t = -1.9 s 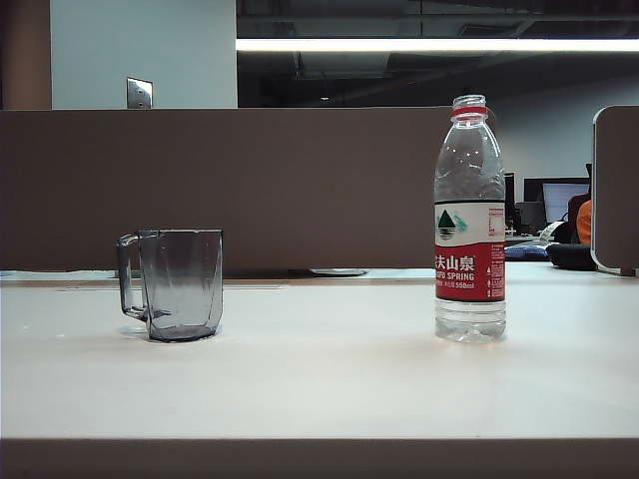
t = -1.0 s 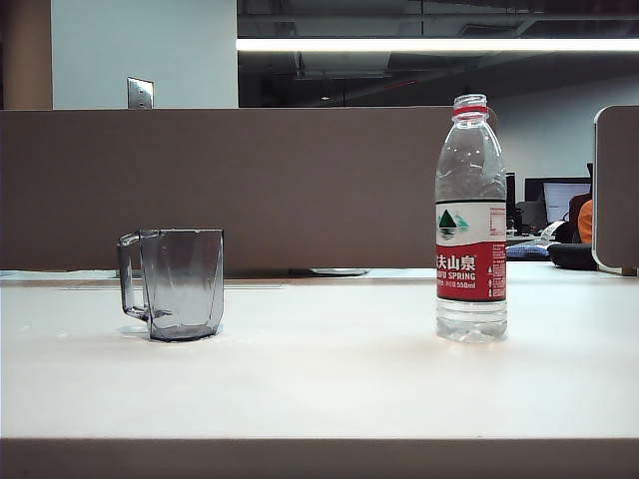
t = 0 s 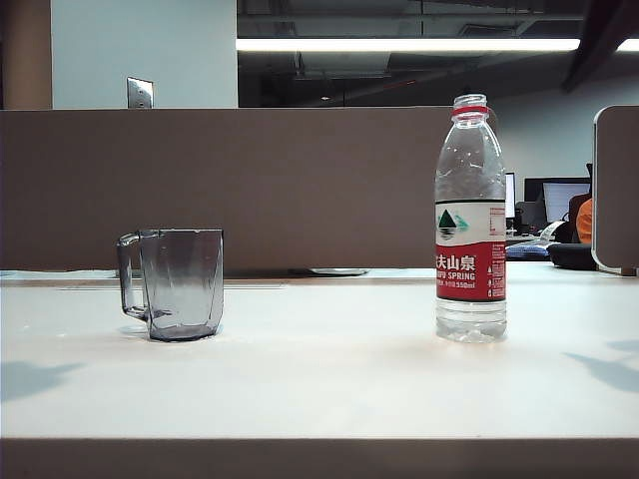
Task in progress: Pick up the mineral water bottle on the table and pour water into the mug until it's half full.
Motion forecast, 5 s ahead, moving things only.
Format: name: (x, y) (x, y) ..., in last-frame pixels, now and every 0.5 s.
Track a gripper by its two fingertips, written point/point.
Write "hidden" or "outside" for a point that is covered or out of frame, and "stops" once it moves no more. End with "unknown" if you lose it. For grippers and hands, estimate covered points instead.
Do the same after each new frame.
clear water bottle with red label: (470, 221) (470, 221) (470, 221) (470, 221) (470, 221) (474, 221) (477, 221) (469, 183) (420, 108) (377, 72) (353, 126)
robot's right gripper: (565, 88)/outside (471, 202)/(536, 224) (457, 268)/(522, 279) (441, 252)/(502, 261) (433, 247)/(492, 254) (439, 248)/(488, 253) (445, 249)/(483, 253) (439, 208)/(477, 216) (396, 134)/(430, 135) (364, 112)/(393, 96) (354, 168)/(372, 141)

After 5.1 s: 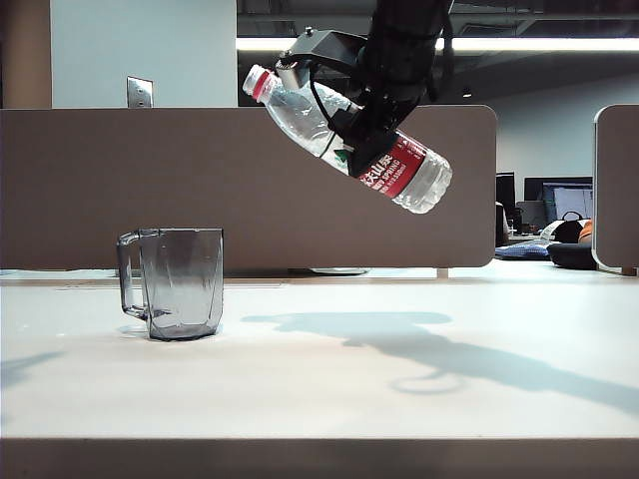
clear water bottle with red label: (346, 141) (326, 150) (310, 173) (315, 187) (322, 186) (323, 184) (320, 183) (323, 181) (327, 179) (322, 179) (333, 179)
robot's right gripper: (353, 171)/(370, 144) (328, 171)/(344, 142) (324, 206)/(332, 173) (340, 217)/(340, 182) (349, 214)/(347, 179) (343, 207)/(339, 179) (345, 205)/(341, 175) (349, 203)/(344, 173) (354, 201)/(349, 170) (337, 205)/(344, 175) (315, 210)/(345, 194)

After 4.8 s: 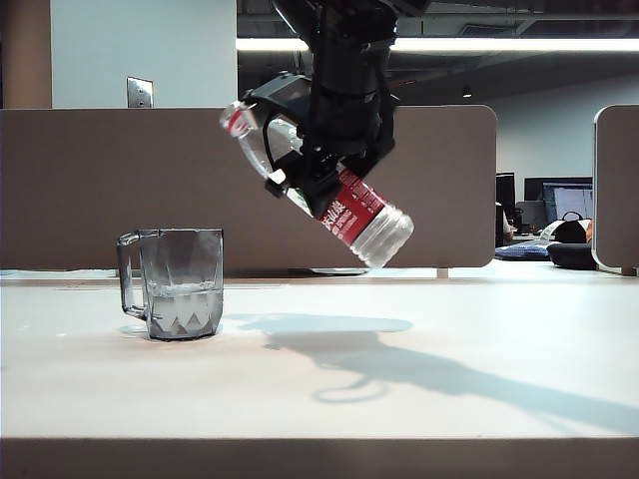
clear water bottle with red label: (316, 183) (371, 171) (422, 159) (449, 179) (447, 204) (446, 219) stops
robot's right gripper: (317, 213)/(343, 193) (342, 172)/(375, 166) (418, 203)/(458, 207) (426, 209)/(464, 215) (413, 232)/(460, 233) (408, 243)/(471, 243) (408, 252)/(484, 250) (406, 252)/(483, 249) (434, 213)/(518, 214) (465, 71)/(550, 103) outside

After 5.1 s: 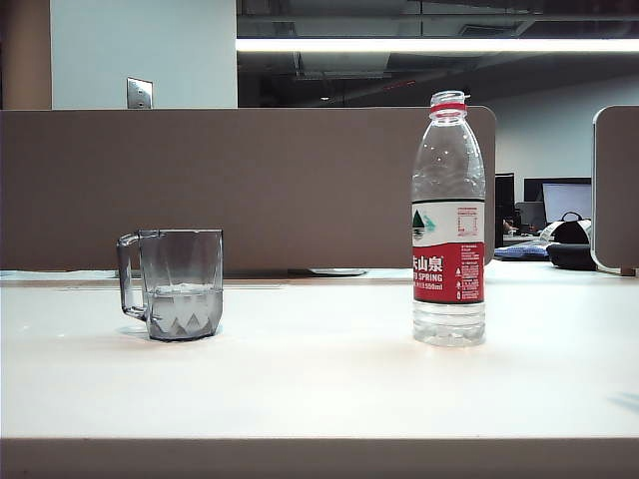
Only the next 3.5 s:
robot's left gripper: outside (49, 63)/(49, 63) (29, 111)/(29, 111) outside outside outside outside outside

